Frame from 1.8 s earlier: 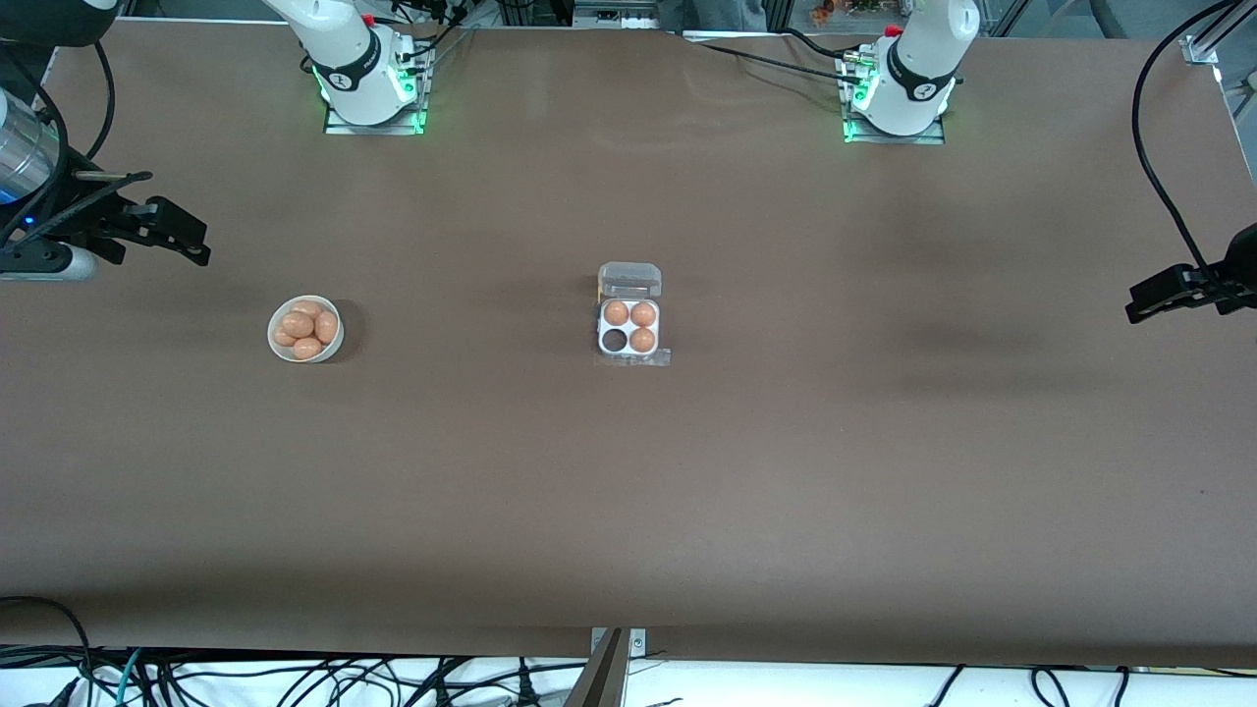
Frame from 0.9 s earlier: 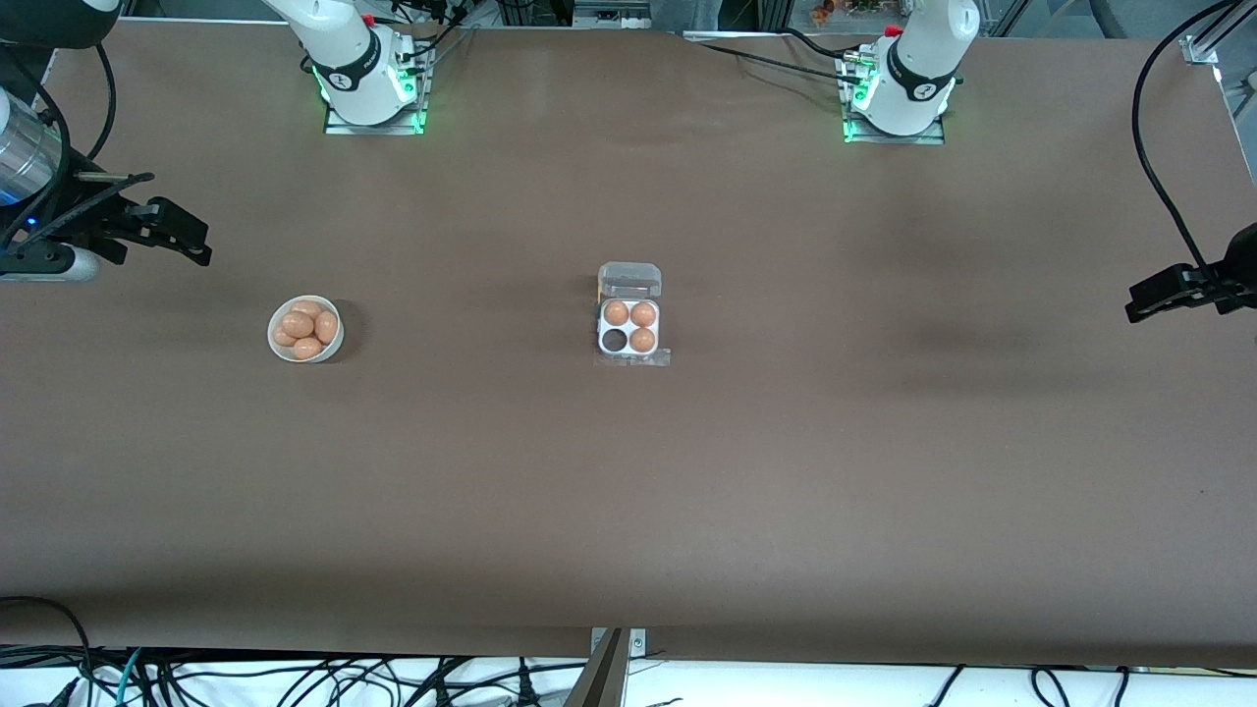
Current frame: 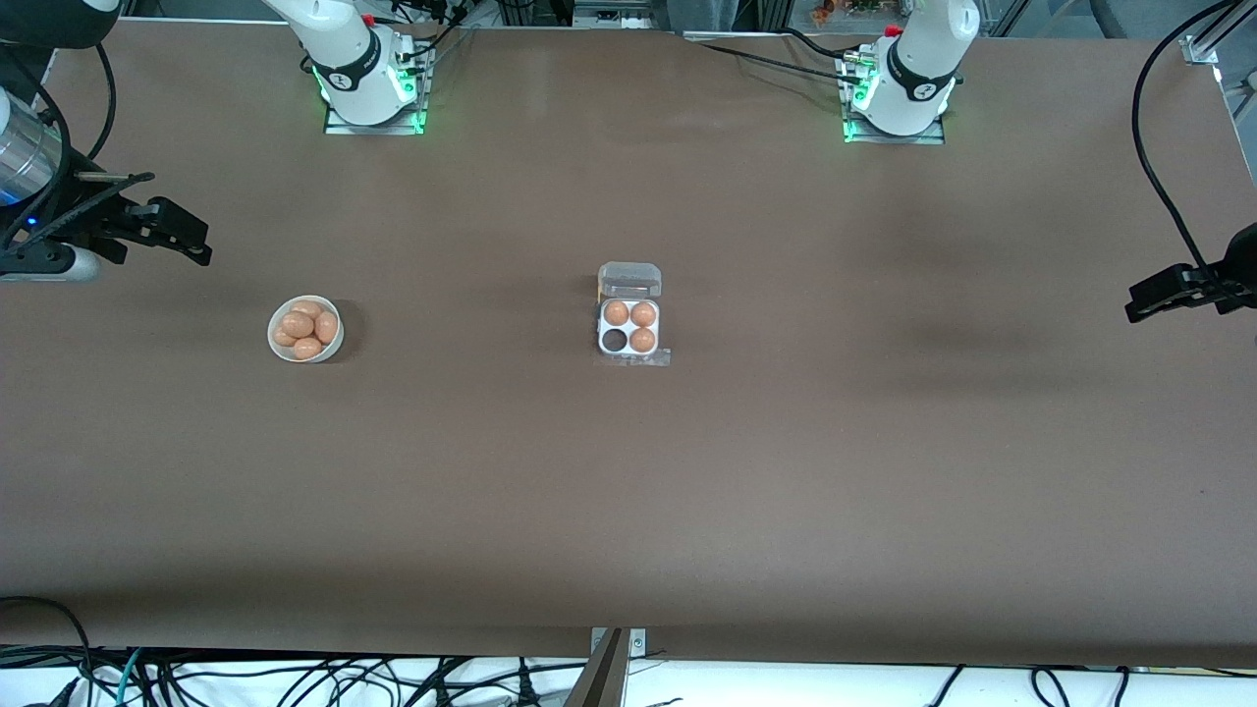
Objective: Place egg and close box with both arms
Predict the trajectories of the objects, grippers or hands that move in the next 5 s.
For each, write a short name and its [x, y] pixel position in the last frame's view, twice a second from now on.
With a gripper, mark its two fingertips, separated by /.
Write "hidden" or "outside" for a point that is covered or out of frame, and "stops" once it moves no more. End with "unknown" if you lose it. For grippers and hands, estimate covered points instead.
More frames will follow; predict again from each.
robot's right gripper: [127, 256]/[204, 258] [127, 256]/[204, 258] [127, 256]/[204, 257] [159, 272]/[232, 273] [209, 319]/[269, 323] [248, 316]/[303, 318] [265, 324]/[317, 325] [270, 324]/[321, 324] [281, 325]/[317, 325] stops

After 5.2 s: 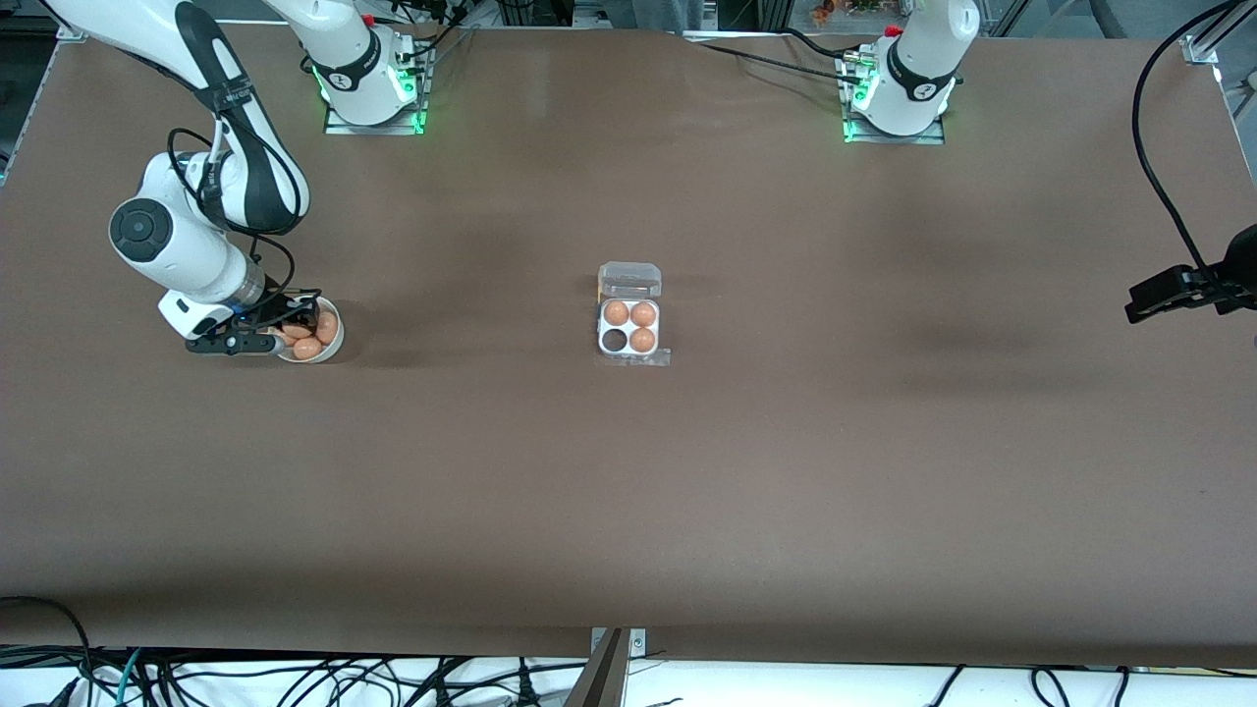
brown egg: [297, 324] [292, 328] [307, 334] [432, 327] [541, 319] [598, 320] [607, 326] [613, 332] stops
robot's left gripper: [1133, 312]/[1215, 303] [1133, 312]/[1215, 303] [1132, 313]/[1214, 303] [1133, 313]/[1216, 304] [1133, 313]/[1216, 304] [1133, 313]/[1216, 304] [1132, 315]/[1213, 305] [1131, 315]/[1213, 305] [1131, 315]/[1213, 305] [1123, 315]/[1204, 307] [1011, 294]/[1068, 297]
robot's right gripper: [284, 327]/[310, 327] [276, 328]/[303, 328] [309, 333]/[338, 331] [420, 322]/[449, 325] [538, 310]/[565, 318] [586, 313]/[611, 322] [597, 324]/[623, 332] [605, 325]/[629, 332] [607, 328]/[632, 335] [593, 324]/[643, 338] [584, 342]/[636, 353]

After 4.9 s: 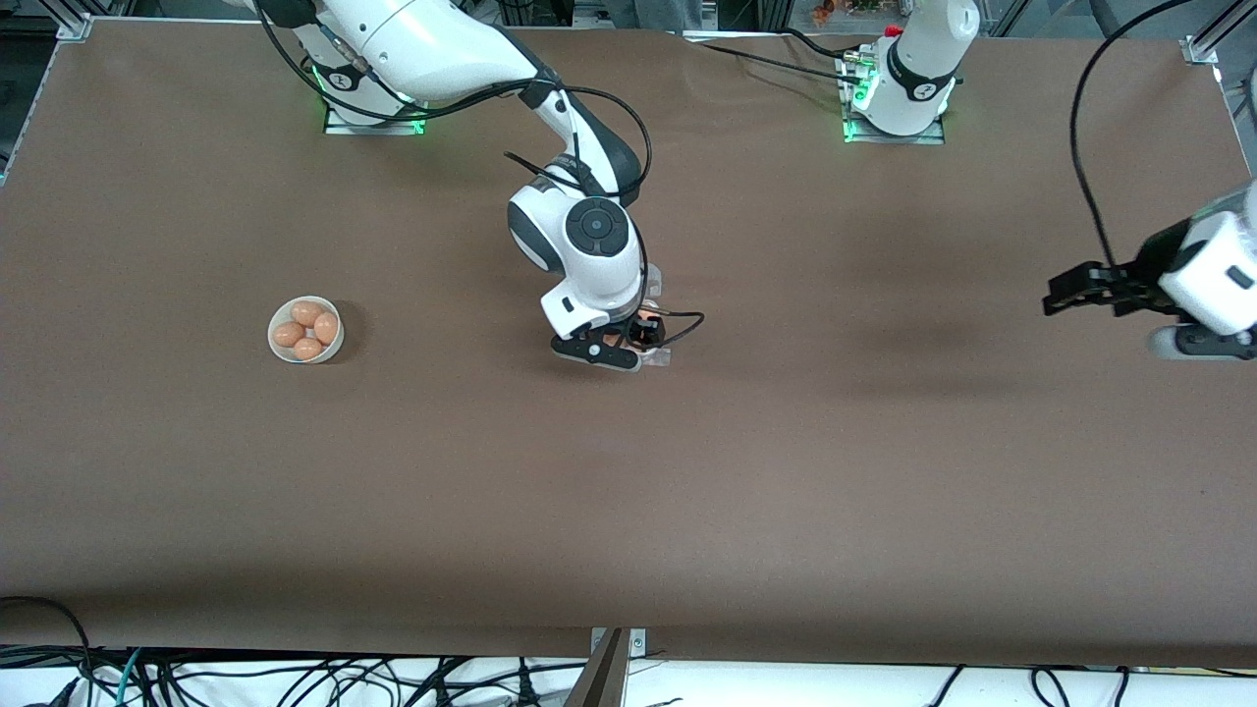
clear plastic egg box lid: [628, 281] [628, 281] [628, 281] [628, 281] [628, 281] [628, 281] [628, 284] [628, 308] [628, 323] stops
robot's left gripper: [1046, 304]/[1113, 305] [935, 261]/[951, 264] [814, 237]/[817, 237] [734, 236]/[737, 236] [668, 226]/[670, 226] [643, 218]/[645, 218] [631, 230]/[632, 229] [636, 266]/[637, 265] [672, 303]/[678, 301] [772, 370]/[820, 361] [871, 415]/[940, 407]
robot's right gripper: [590, 336]/[641, 348] [564, 361]/[618, 367] [474, 380]/[533, 380] [335, 379]/[401, 379] [172, 292]/[247, 301] [112, 253]/[191, 253] [121, 265]/[199, 264] stops

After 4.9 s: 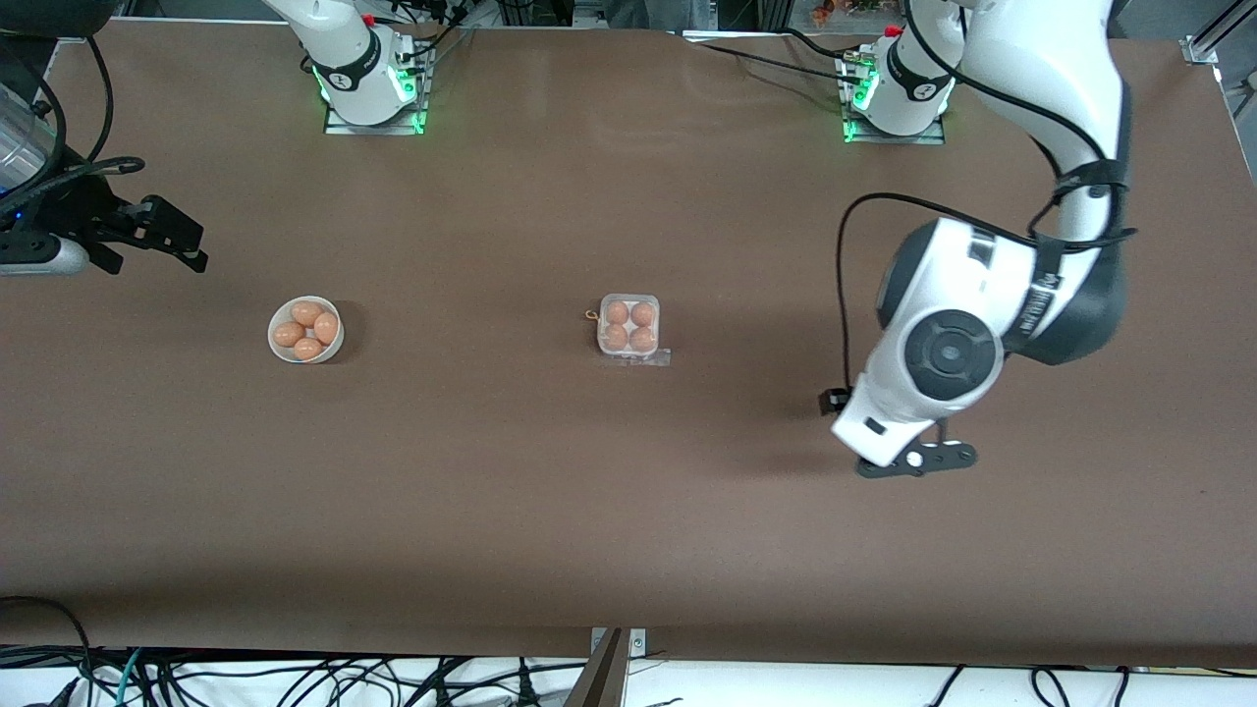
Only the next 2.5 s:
robot's left gripper: [840, 405]/[905, 396] [951, 422]/[1025, 415] [1069, 388]/[1154, 385] [1087, 359]/[1171, 355] [1062, 330]/[1141, 328] [1065, 303]/[1144, 301]

